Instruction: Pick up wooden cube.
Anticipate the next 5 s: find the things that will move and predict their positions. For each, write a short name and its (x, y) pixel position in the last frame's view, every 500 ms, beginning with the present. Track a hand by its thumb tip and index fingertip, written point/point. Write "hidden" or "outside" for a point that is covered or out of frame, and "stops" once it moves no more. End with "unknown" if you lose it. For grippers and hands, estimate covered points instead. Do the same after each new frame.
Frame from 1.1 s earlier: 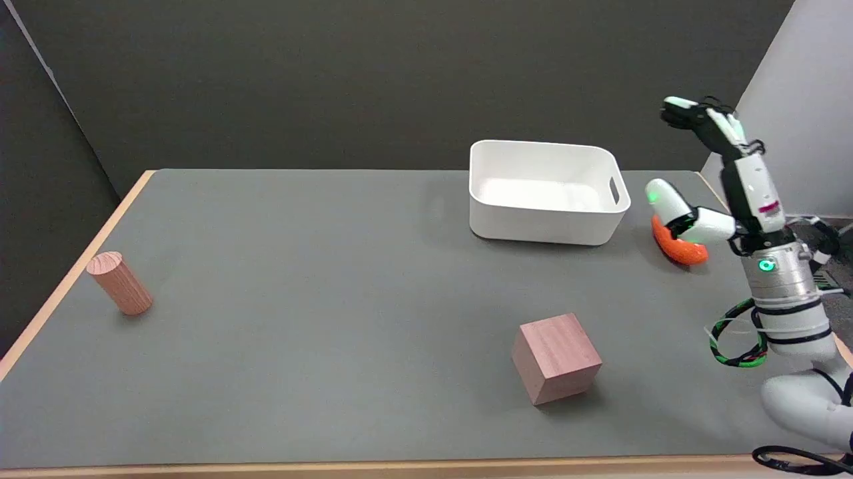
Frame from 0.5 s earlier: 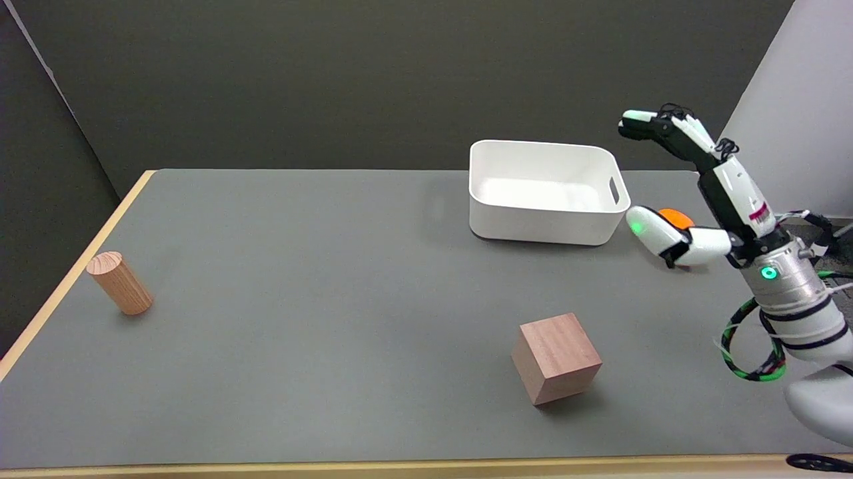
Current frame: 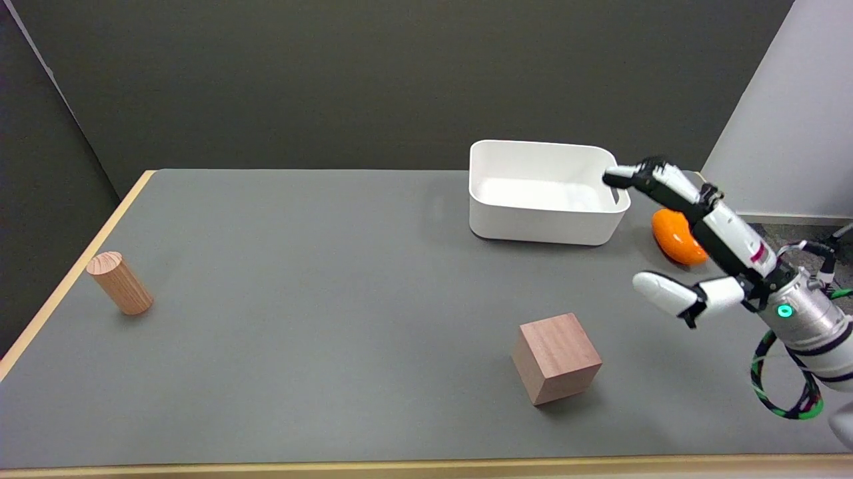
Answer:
wooden cube: (556, 359) (556, 359) (556, 359) (556, 359) (556, 359) (556, 359) (556, 359) (556, 359) (556, 359) (556, 352) (558, 341)
robot hand: (636, 279)/(605, 172) (631, 333)/(593, 223) (614, 361)/(576, 254) (594, 367)/(559, 260) (592, 369)/(559, 263) (588, 377)/(555, 273) (574, 391)/(538, 289) (561, 392)/(525, 291) (559, 389)/(526, 291) (557, 382)/(531, 291) (554, 373)/(539, 290)

